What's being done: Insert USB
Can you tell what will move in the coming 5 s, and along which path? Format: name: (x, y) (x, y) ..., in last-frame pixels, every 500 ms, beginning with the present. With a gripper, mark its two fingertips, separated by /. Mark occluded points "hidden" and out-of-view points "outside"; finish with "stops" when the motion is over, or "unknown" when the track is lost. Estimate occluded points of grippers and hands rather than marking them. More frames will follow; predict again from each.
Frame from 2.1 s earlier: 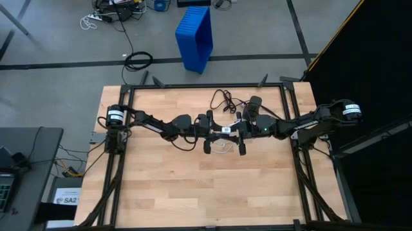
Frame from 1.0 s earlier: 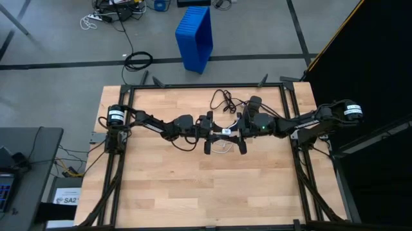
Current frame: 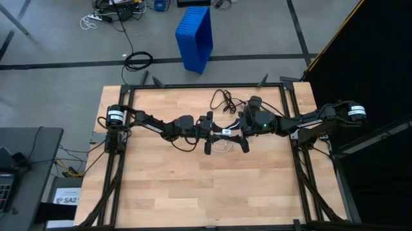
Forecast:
robot's left gripper: (229, 132)/(229, 135) (229, 131)/(229, 134) (229, 130)/(229, 134) (228, 123)/(229, 135) (229, 129)/(229, 133) (229, 130)/(229, 133) (229, 131)/(229, 134) (229, 130)/(229, 137) (229, 124)/(229, 132) (230, 128)/(230, 128) (234, 129)/(234, 130)

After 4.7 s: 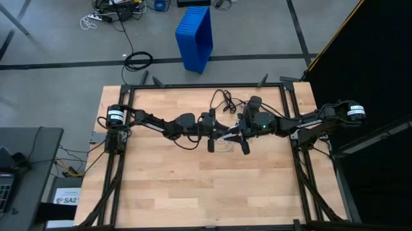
white USB charger: (227, 132) (227, 132) (227, 132) (227, 132) (225, 133) (225, 133) (225, 131) (225, 131) (225, 130) (214, 119) (188, 112)
white USB cable: (224, 139) (224, 139) (224, 139) (224, 139) (223, 139) (223, 139) (223, 139) (223, 139) (223, 139) (221, 136) (195, 118)
robot's left gripper: (232, 129)/(232, 130) (234, 130)/(234, 130) (234, 131)/(234, 131) (232, 128)/(232, 128) (230, 129)/(230, 129) (230, 132)/(230, 132) (230, 129)/(230, 133) (229, 128)/(228, 134) (228, 129)/(228, 132) (220, 119)/(220, 122) (185, 108)/(186, 110)
robot's right gripper: (224, 139)/(224, 136) (225, 139)/(224, 137) (225, 140)/(225, 137) (224, 137)/(223, 135) (223, 136)/(223, 133) (223, 135)/(223, 132) (223, 135)/(223, 133) (223, 136)/(223, 133) (223, 136)/(223, 132) (229, 146)/(227, 139) (227, 136)/(227, 130)

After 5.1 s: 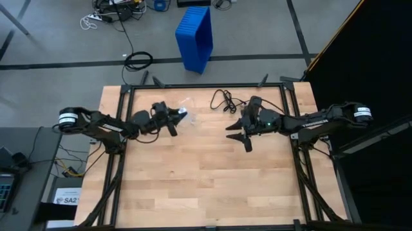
white USB charger: (182, 111) (204, 121) (211, 129) (214, 137) (214, 138) (213, 136) (212, 136) (212, 136) (212, 138) stops
white USB cable: (189, 114) (205, 131) (215, 137) (224, 140) (226, 142) (226, 144) (225, 144) (225, 144) (224, 143) (226, 142) (229, 140)
robot's left gripper: (187, 110)/(188, 112) (209, 123)/(209, 125) (217, 134)/(217, 136) (219, 139)/(218, 141) (218, 137)/(217, 139) (217, 136)/(216, 139) (217, 136)/(215, 139) (217, 136)/(215, 139) (216, 139)/(215, 141) stops
robot's right gripper: (226, 135)/(225, 130) (220, 131)/(220, 126) (221, 115)/(221, 110) (212, 114)/(212, 109) (229, 122)/(229, 117) (236, 136)/(236, 130) (231, 156)/(229, 147) (229, 153)/(228, 149) (231, 141)/(231, 141) (234, 114)/(234, 114) (232, 105)/(232, 104)

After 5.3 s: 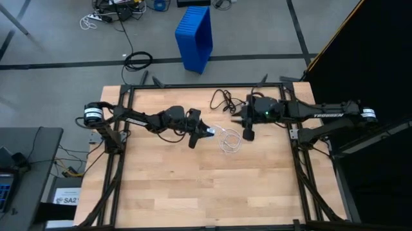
white USB charger: (210, 131) (209, 125) (209, 125) (207, 129) (205, 133) (202, 134) (199, 130) (194, 112) (191, 107) (189, 110) (190, 115)
white USB cable: (229, 139) (228, 138) (227, 137) (219, 132) (211, 128) (203, 122) (197, 115) (198, 114) (196, 115) (189, 118) (190, 120)
robot's left gripper: (214, 130)/(214, 132) (213, 123)/(213, 126) (211, 125)/(211, 128) (209, 143)/(208, 146) (207, 147)/(204, 149) (208, 122)/(208, 126) (198, 125)/(197, 130) (192, 108)/(192, 112) (189, 104)/(190, 108) (188, 108)/(189, 111) (190, 112)/(191, 116)
robot's right gripper: (232, 122)/(232, 118) (228, 134)/(228, 127) (227, 131)/(227, 131) (223, 106)/(223, 106) (204, 112)/(204, 112) (220, 117)/(220, 116) (213, 102)/(213, 100) (214, 123)/(214, 119) (222, 130)/(221, 124) (232, 120)/(233, 115) (249, 104)/(254, 95)

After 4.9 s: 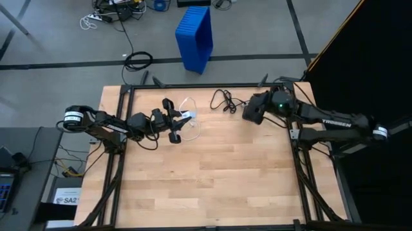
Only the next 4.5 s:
white USB charger: (190, 115) (191, 117) (191, 117) (191, 119) (192, 120) (192, 120) (192, 123) (198, 129) (203, 131) (209, 133)
white USB cable: (189, 120) (191, 122) (191, 123) (192, 124) (193, 124) (193, 125) (194, 126) (200, 131) (205, 133) (210, 135)
black power strip with cord: (252, 108) (252, 108) (250, 107) (241, 122) (232, 137) stops
robot's left gripper: (190, 112)/(191, 115) (191, 114)/(192, 118) (192, 115)/(192, 118) (192, 115)/(192, 118) (193, 117)/(193, 120) (194, 118)/(194, 121) (194, 121)/(194, 124) (204, 128)/(203, 132) (214, 133)/(213, 136) (214, 133)/(214, 137)
robot's right gripper: (249, 103)/(253, 96) (248, 107)/(256, 96) (246, 110)/(251, 102) (238, 132)/(238, 124) (229, 146)/(230, 136) (229, 144)/(230, 128) (222, 142)/(221, 129) (210, 140)/(211, 128) (211, 140)/(211, 130) (211, 138)/(211, 135)

